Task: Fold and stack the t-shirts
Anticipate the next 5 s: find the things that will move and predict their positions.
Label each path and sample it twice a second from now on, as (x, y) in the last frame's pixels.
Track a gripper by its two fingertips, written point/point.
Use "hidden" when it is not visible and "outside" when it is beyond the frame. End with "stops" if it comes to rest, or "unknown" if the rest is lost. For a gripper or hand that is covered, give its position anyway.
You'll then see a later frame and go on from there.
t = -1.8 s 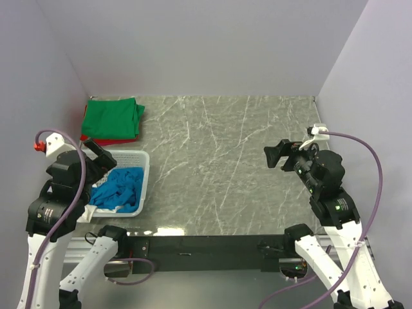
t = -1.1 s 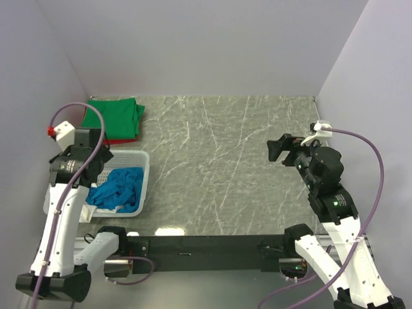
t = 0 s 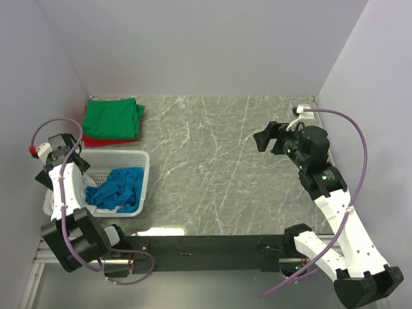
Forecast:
white t-shirt with red print: (75, 196) (76, 193) (83, 179) (101, 149) (149, 94) (225, 123) (237, 157) (235, 164) (235, 164) (235, 164) (230, 159)
robot's left gripper: (62, 193)/(78, 174) (72, 185)/(72, 185) (81, 154)/(81, 154) (91, 114)/(91, 114) (120, 51)/(120, 51) (224, 78)/(224, 78) (187, 118)/(208, 111) (247, 172)/(267, 180) (247, 186)/(265, 197) (251, 189)/(253, 189) (237, 168)/(237, 168)
robot's right gripper: (254, 134)/(274, 133) (255, 135)/(276, 134) (253, 134)/(274, 132) (253, 123)/(274, 121) (261, 123)/(284, 121) (272, 129)/(297, 130) (267, 140)/(290, 143) (275, 147)/(295, 157) (283, 150)/(303, 162) stops

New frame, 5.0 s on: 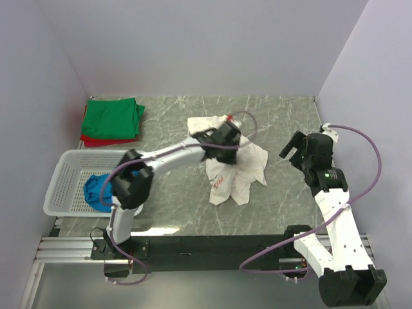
white t-shirt with red print: (230, 159) (224, 156) (221, 157) (220, 157) (220, 157) (220, 157) (222, 157) (226, 147) (227, 136) (215, 146) (206, 161)
robot's left gripper: (236, 163)/(236, 163) (193, 133)/(193, 133) (179, 149)/(187, 143) (185, 173)/(205, 166) (189, 193)/(209, 188) (194, 194)/(207, 191) (203, 190)/(204, 189) (187, 147)/(187, 147) (167, 116)/(167, 116) (166, 133)/(166, 133) (161, 112)/(179, 101)
robot's right gripper: (283, 149)/(303, 161) (258, 167)/(277, 170) (243, 187)/(260, 187) (239, 198)/(256, 198) (236, 197)/(252, 196) (235, 197)/(252, 196) (237, 197)/(248, 197) (243, 185)/(243, 185) (270, 131)/(270, 131) (231, 164)/(231, 164) (225, 179)/(235, 179)

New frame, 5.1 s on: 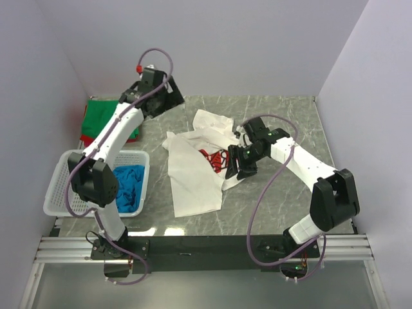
white t-shirt with red print: (204, 164) (204, 164) (204, 164) (204, 164) (204, 164) (204, 163) (207, 152) (195, 144) (185, 145) (182, 146) (184, 143)
robot's left gripper: (164, 112)/(183, 102) (171, 183)/(187, 178) (172, 210)/(187, 206) (175, 213)/(189, 211) (174, 213)/(188, 212) (182, 212)/(185, 212) (172, 167)/(172, 167) (138, 120)/(138, 120) (134, 117)/(134, 117) (135, 117)/(135, 117) (130, 115)/(130, 115)
robot's right gripper: (226, 178)/(237, 178) (238, 166)/(249, 168) (238, 166)/(249, 169) (238, 167)/(249, 170) (238, 167)/(248, 169) (238, 167)/(249, 169) (250, 164)/(260, 167) (244, 171)/(254, 174) (221, 181)/(231, 181) (201, 177)/(211, 178) (211, 179)/(211, 179)

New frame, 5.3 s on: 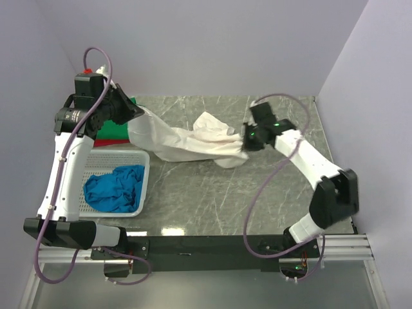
white t-shirt with red print: (187, 140) (191, 151) (195, 157) (195, 157) (194, 156) (194, 155) (203, 162) stops
robot's left gripper: (142, 113)/(142, 113) (140, 137)/(140, 137) (139, 144)/(139, 144) (139, 146)/(139, 146) (138, 144)/(138, 144) (139, 144)/(139, 144) (146, 150)/(146, 150) (148, 147)/(148, 147) (149, 146)/(149, 146) (147, 149)/(147, 149) (147, 149)/(147, 149)
robot's right gripper: (241, 150)/(241, 150) (214, 159)/(223, 156) (232, 185)/(243, 183) (227, 194)/(238, 191) (229, 195)/(230, 195) (244, 164)/(244, 164) (233, 133)/(241, 131) (235, 164)/(244, 162) (228, 176)/(236, 177) (233, 177)/(243, 178) (231, 174)/(240, 175)

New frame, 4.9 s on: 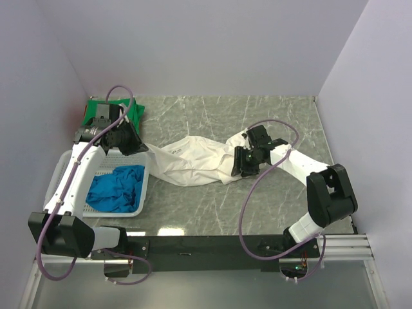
white t-shirt with red print: (203, 162) (202, 159) (199, 154) (213, 131) (228, 127) (230, 147) (230, 161) (228, 119) (239, 106) (251, 158) (222, 185)
robot's left gripper: (147, 149)/(147, 149) (147, 151)/(147, 151) (145, 136)/(145, 136) (140, 88)/(140, 88) (141, 63)/(141, 63) (124, 81)/(124, 81) (145, 70)/(145, 70) (161, 41)/(161, 41) (152, 29)/(152, 29) (107, 81)/(107, 81) (102, 73)/(102, 73)
robot's right gripper: (231, 175)/(241, 176) (235, 174)/(235, 174) (255, 153)/(255, 153) (299, 126)/(299, 126) (320, 106)/(320, 106) (369, 111)/(369, 111) (335, 91)/(335, 91) (316, 57)/(316, 57) (338, 60)/(338, 60) outside (391, 100)/(391, 100)

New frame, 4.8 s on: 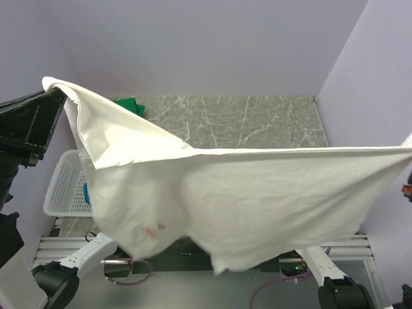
white t-shirt with red print: (220, 189) (223, 181) (233, 176) (233, 177) (233, 178) (232, 178) (231, 177) (229, 177) stops
robot's left gripper: (61, 86)/(61, 86) (163, 78)/(163, 78) (178, 91)/(187, 86) (178, 102)/(193, 91) (188, 153)/(204, 142) (187, 152)/(202, 142) (180, 156)/(196, 146) (161, 159)/(178, 148) (177, 141)/(195, 131) (192, 154)/(209, 146) (196, 148)/(212, 139)
robot's right gripper: outside (347, 100)/(347, 100) (284, 101)/(288, 102) (282, 105)/(299, 109) (277, 146)/(292, 151) (276, 148)/(290, 153) (276, 148)/(290, 153) (275, 149)/(289, 154) (285, 149)/(297, 157) (291, 157)/(302, 165) (291, 166)/(302, 174)

